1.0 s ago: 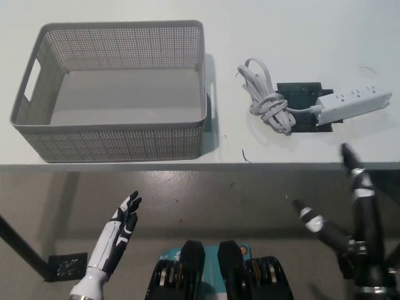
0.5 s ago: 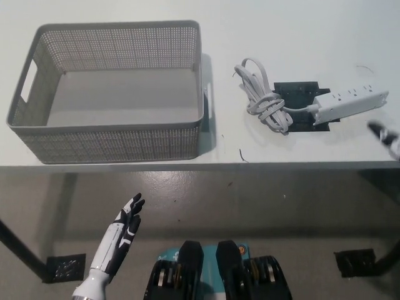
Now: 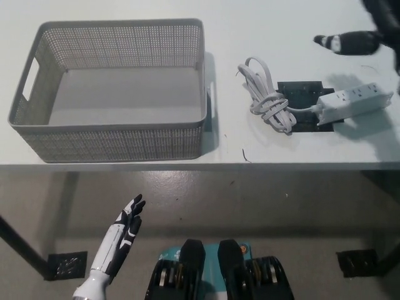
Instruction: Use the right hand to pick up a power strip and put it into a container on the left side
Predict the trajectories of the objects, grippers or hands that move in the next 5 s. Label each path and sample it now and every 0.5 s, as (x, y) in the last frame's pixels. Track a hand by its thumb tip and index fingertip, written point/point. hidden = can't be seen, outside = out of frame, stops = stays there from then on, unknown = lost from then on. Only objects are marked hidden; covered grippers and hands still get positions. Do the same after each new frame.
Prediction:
white power strip with bundled cord: (317, 104) (317, 104) (317, 104) (317, 104) (317, 104) (317, 106) (318, 114) (310, 110) (307, 73) hidden hidden
left robot hand: (139, 217)/(141, 195) (139, 219)/(141, 193) (140, 221)/(142, 194) (142, 221)/(144, 195) stops
right robot hand: (314, 39)/(338, 0) (296, 86)/(291, 24) (307, 95)/(296, 35) (310, 111)/(298, 60) (305, 127)/(297, 89) (302, 121)/(293, 100) (300, 119)/(293, 102) (293, 109)/(287, 90) (293, 68)/(284, 49) outside outside

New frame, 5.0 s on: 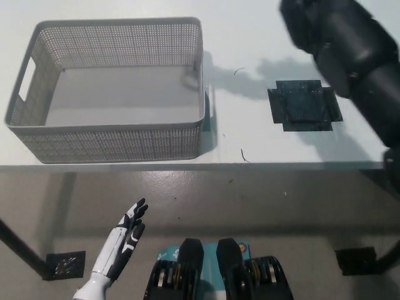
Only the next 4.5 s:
white power strip with bundled cord: hidden (119, 5) (87, 23) (106, 71) (127, 108) (122, 111) stops
left robot hand: (143, 224)/(144, 199) (143, 224)/(144, 199) (143, 219)/(145, 194) (143, 216)/(145, 190) (144, 216)/(146, 190) (145, 216)/(147, 190) (145, 217)/(147, 191) (147, 218)/(148, 193) (148, 218)/(148, 193) (148, 213)/(149, 189)
right robot hand: outside outside (75, 23)/(58, 7) (90, 67)/(62, 33) (134, 96)/(112, 34) (157, 114)/(137, 66) (165, 88)/(148, 32) (205, 53)/(212, 2) (278, 116)/(297, 49) (271, 258)/(294, 202)

